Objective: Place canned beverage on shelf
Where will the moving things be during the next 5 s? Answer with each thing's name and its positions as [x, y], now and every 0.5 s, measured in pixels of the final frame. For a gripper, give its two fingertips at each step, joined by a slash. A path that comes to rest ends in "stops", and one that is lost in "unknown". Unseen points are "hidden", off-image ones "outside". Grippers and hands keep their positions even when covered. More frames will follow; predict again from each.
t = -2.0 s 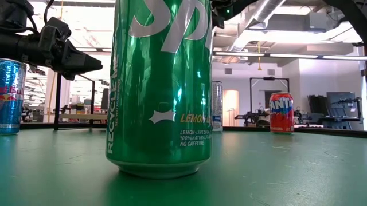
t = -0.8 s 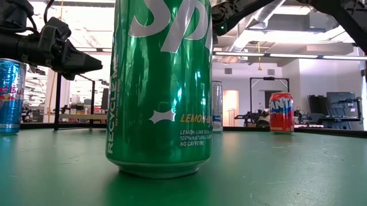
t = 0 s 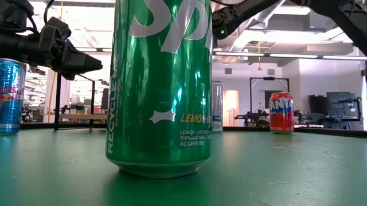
robot's left gripper: [101, 66]/[100, 63] [101, 66]/[100, 63] [101, 66]/[100, 63] [101, 66]/[100, 63] [101, 66]/[100, 63] [101, 66]/[100, 63] [101, 63]/[102, 58] [125, 29]/[127, 26] [153, 60]/[156, 58] [161, 75]/[161, 71] [164, 76]/[164, 73]
robot's right gripper: [171, 84]/[171, 84] [171, 86]/[171, 86] [169, 84]/[169, 84] [168, 84]/[169, 84] [160, 35]/[161, 36] [180, 24]/[182, 30] [214, 0]/[214, 9] outside outside outside/[228, 2] outside/[228, 3]

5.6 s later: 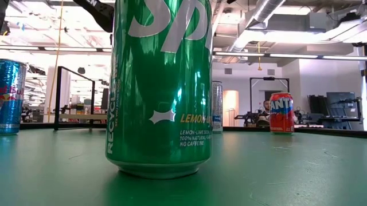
robot's left gripper: [163, 79]/[164, 76] [162, 82]/[164, 80] [160, 84]/[162, 82] [152, 86]/[158, 86] [148, 84]/[156, 84] [149, 78]/[158, 77] [150, 79]/[161, 78] [147, 80]/[157, 80] [148, 82]/[158, 82] [150, 84]/[162, 84] [150, 83]/[163, 83]

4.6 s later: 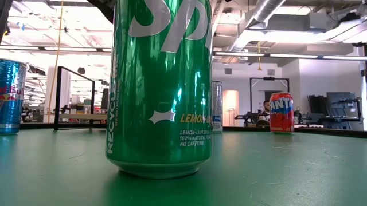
robot's left gripper: [150, 85]/[162, 84] [151, 81]/[164, 80] [147, 62]/[158, 63] [124, 24]/[128, 16] [96, 27]/[89, 13] [94, 38]/[90, 28] stops
robot's right gripper: outside/[226, 1] outside/[226, 2] outside/[227, 2] [239, 1]/[237, 10] [249, 29]/[250, 36] [268, 61]/[275, 62] [271, 82]/[283, 82] [270, 86]/[284, 88] [270, 96]/[284, 96] [273, 101]/[289, 101] [273, 102]/[288, 101]

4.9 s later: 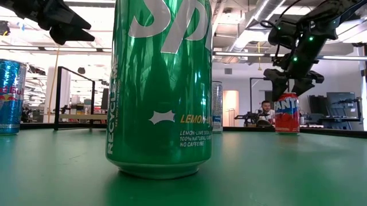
orange Fanta can: [287, 114] [273, 98] [258, 68] hidden hidden hidden hidden hidden hidden hidden hidden
robot's left gripper: [95, 36]/[91, 26] [94, 37]/[89, 27] [91, 40]/[84, 28] [91, 39]/[83, 26] [91, 40]/[85, 26] [92, 41]/[87, 28] [92, 41]/[88, 28] [92, 41]/[88, 28] [94, 44]/[92, 34] [134, 50]/[137, 48] [164, 69]/[164, 69]
robot's right gripper: [273, 102]/[289, 101] [264, 90]/[278, 93] [244, 35]/[253, 45] [179, 7]/[187, 18] [132, 47]/[142, 51] [140, 73]/[148, 76] [138, 76]/[146, 79] [137, 75]/[147, 78] [141, 58]/[150, 62] [178, 25]/[185, 30] [202, 19]/[209, 25]

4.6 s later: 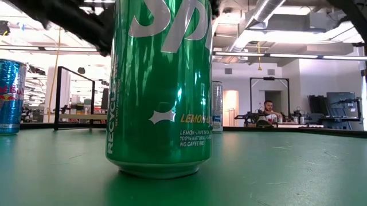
robot's left gripper: [140, 60]/[144, 58] [169, 72]/[170, 72] [168, 84]/[168, 84] [158, 92]/[158, 92] [161, 87]/[161, 87] [158, 84]/[158, 84] [157, 81]/[157, 81] [154, 46]/[154, 46] [122, 35]/[122, 35] [123, 27]/[123, 27] [115, 27]/[115, 27]
robot's right gripper: [188, 23]/[195, 29] [203, 20]/[209, 25] [210, 27]/[216, 30] [210, 27]/[216, 30] [209, 26]/[215, 30] [208, 25]/[215, 29] [207, 25]/[214, 29] [202, 20]/[208, 26] [213, 35]/[219, 42] [193, 2]/[194, 15] [159, 20]/[163, 31]

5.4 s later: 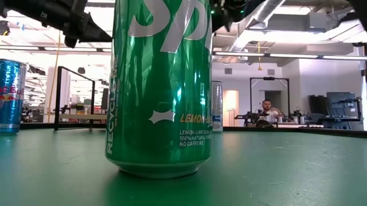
robot's left gripper: [112, 38]/[112, 38] [110, 43]/[110, 43] [111, 41]/[111, 41] [111, 41]/[111, 41] [111, 39]/[111, 39] [112, 39]/[112, 39] [111, 41]/[111, 41] [111, 42]/[111, 42] [109, 46]/[109, 46] [135, 61]/[135, 61] [162, 73]/[162, 73]
robot's right gripper: [152, 61]/[155, 63] [153, 73]/[153, 73] [157, 76]/[157, 76] [157, 80]/[158, 80] [158, 80]/[158, 80] [155, 90]/[155, 90] [153, 85]/[153, 85] [149, 81]/[149, 81] [148, 80]/[148, 80] [181, 40]/[181, 40] [234, 13]/[234, 13]

